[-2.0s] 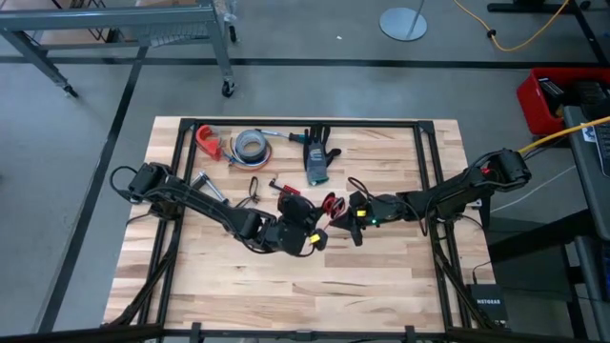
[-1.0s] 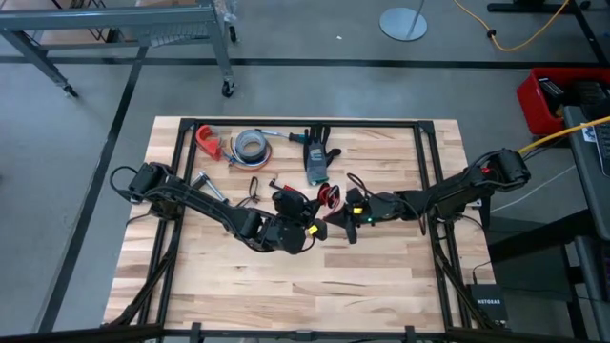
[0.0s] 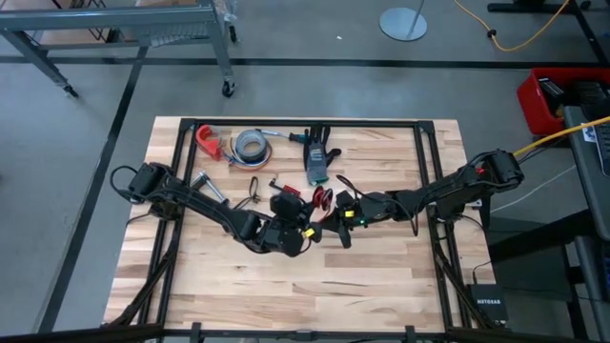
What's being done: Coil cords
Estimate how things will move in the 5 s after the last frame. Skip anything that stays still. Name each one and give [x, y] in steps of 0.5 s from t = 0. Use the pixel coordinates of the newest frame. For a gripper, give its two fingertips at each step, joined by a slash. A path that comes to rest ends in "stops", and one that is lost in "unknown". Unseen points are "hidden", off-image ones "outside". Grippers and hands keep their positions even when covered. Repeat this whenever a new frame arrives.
spool of red wire: [322, 198] [320, 210] [319, 214] [320, 212] [314, 208] [301, 214] [296, 230] [302, 244] [308, 252] [313, 257] [314, 259]
robot's left gripper: [315, 203]/[315, 203] [313, 216]/[313, 216] [311, 221]/[311, 221] [312, 216]/[312, 216] [310, 211]/[310, 211] [291, 217]/[291, 217] [286, 233]/[286, 233] [293, 244]/[293, 244] [297, 249]/[297, 249] [303, 253]/[303, 253] [304, 259]/[304, 259]
robot's right gripper: [316, 226]/[316, 226] [316, 227]/[316, 227] [316, 228]/[316, 228] [316, 231]/[316, 230] [314, 230]/[314, 221] [319, 239]/[317, 231] [315, 222]/[314, 215] [316, 224]/[312, 215] [320, 241]/[314, 229] [321, 246]/[315, 233] [323, 251]/[316, 238]

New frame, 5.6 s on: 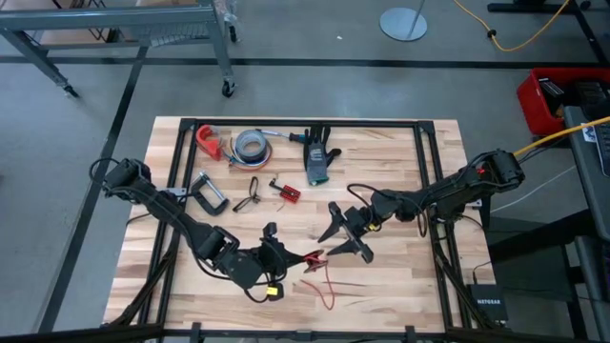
spool of red wire: [315, 261] [317, 258] [319, 257] [319, 259] [319, 259] [317, 254] [308, 228] [298, 185] stops
robot's left gripper: [304, 259]/[304, 259] [307, 253]/[307, 253] [309, 253]/[309, 253] [311, 254]/[311, 254] [311, 253]/[311, 253] [309, 244]/[310, 249] [297, 232]/[300, 241] [298, 229]/[302, 235] [308, 222]/[312, 226] [307, 216]/[312, 220] [308, 217]/[309, 217]
robot's right gripper: [326, 254]/[318, 242] [323, 252]/[315, 239] [320, 253]/[313, 240] [320, 253]/[313, 240] [318, 249]/[317, 248] [317, 248]/[317, 247] [310, 221]/[310, 220] [304, 180]/[304, 180] [301, 176]/[301, 175] [301, 179]/[301, 178] [301, 182]/[300, 181]

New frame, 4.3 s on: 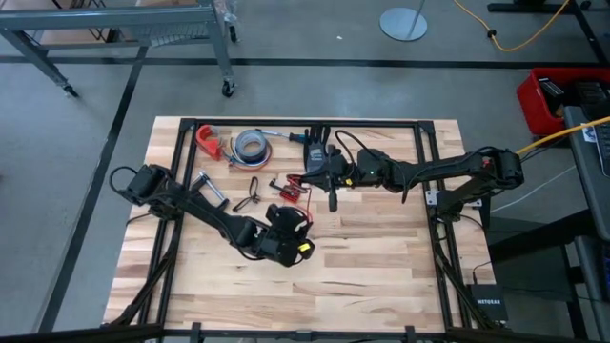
spool of red wire: [295, 184] [295, 184] [294, 193] [307, 203] [314, 207] [312, 204] [303, 200] [293, 192] [290, 186] [287, 188] [298, 194]
robot's left gripper: [308, 217]/[312, 221] [307, 216]/[310, 219] [302, 217]/[302, 217] [289, 215]/[289, 215] [303, 211]/[303, 211] [309, 207]/[309, 207] [320, 207]/[320, 207] [317, 211]/[317, 211] [307, 203]/[307, 203] [305, 198]/[305, 198] [298, 200]/[298, 200]
robot's right gripper: [301, 178]/[301, 177] [301, 179]/[301, 178] [302, 187]/[302, 187] [314, 201]/[314, 200] [317, 195]/[317, 194] [316, 201]/[316, 201] [305, 196]/[305, 196] [297, 187]/[298, 186] [295, 178]/[295, 177] [291, 179]/[291, 179] [301, 188]/[301, 187]

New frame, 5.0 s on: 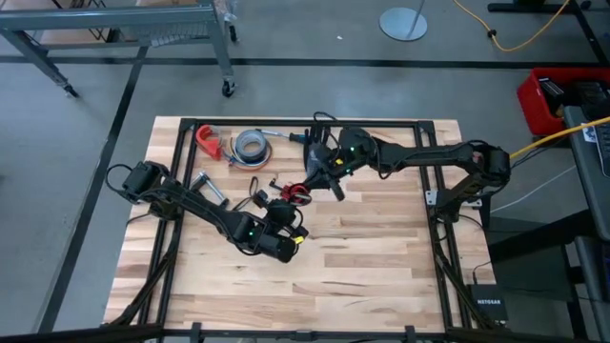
spool of red wire: [298, 194] [307, 200] [307, 200] [308, 199] [309, 197] [320, 195] [340, 194] [360, 198] [357, 202] [346, 197] [339, 187]
robot's left gripper: [298, 200]/[298, 200] [297, 200]/[297, 200] [296, 201]/[299, 204] [288, 209]/[293, 214] [267, 214]/[270, 216] [250, 215]/[253, 217] [250, 201]/[253, 204] [262, 189]/[263, 190] [289, 190]/[289, 190] [308, 199]/[308, 199] [311, 207]/[311, 207]
robot's right gripper: [301, 188]/[301, 187] [312, 196]/[312, 195] [312, 195]/[312, 195] [312, 192]/[311, 192] [311, 189]/[311, 189] [320, 186]/[320, 186] [342, 188]/[342, 187] [366, 189]/[365, 189] [366, 199]/[366, 199] [343, 188]/[342, 187] [338, 177]/[338, 177]

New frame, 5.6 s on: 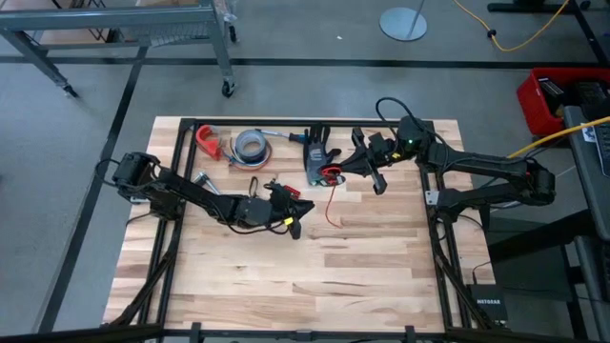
spool of red wire: [331, 175] [327, 173] [322, 173] [321, 172] [319, 172] [319, 170] [320, 168] [322, 166] [322, 168] [322, 172] [322, 181]
robot's right gripper: [336, 168]/[336, 168] [329, 162]/[329, 162] [327, 163]/[327, 163] [326, 163]/[325, 163] [325, 163]/[325, 162] [325, 161]/[325, 160] [326, 159]/[326, 159] [327, 157]/[327, 156] [327, 157]/[327, 156] [326, 163]/[326, 163] [325, 177]/[325, 176]

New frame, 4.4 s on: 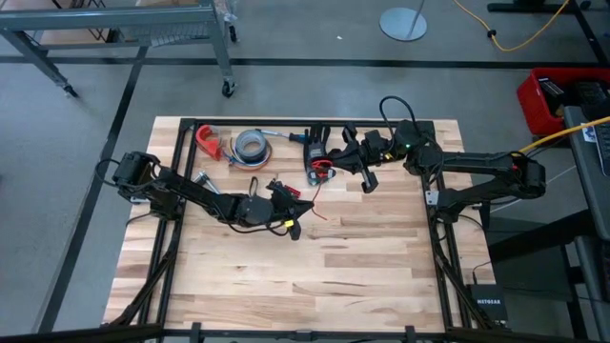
spool of red wire: [322, 171] [322, 180] [322, 188] [328, 192] [327, 185] [315, 181] [305, 179] [300, 175] [298, 171] [301, 182] [303, 193]
robot's left gripper: [313, 204]/[314, 204] [309, 200]/[309, 200] [295, 209]/[295, 209] [291, 207]/[291, 207] [294, 196]/[294, 196] [300, 189]/[300, 189] [301, 189]/[301, 189] [308, 188]/[308, 188] [313, 190]/[313, 190] [302, 195]/[302, 195] [295, 194]/[295, 194]
robot's right gripper: [327, 161]/[327, 161] [325, 174]/[325, 174] [327, 181]/[327, 181] [333, 187]/[333, 187] [335, 183]/[335, 182] [326, 181]/[326, 180] [310, 176]/[310, 176] [307, 171]/[307, 171] [304, 160]/[305, 160] [303, 163]/[303, 163] [309, 191]/[309, 191]

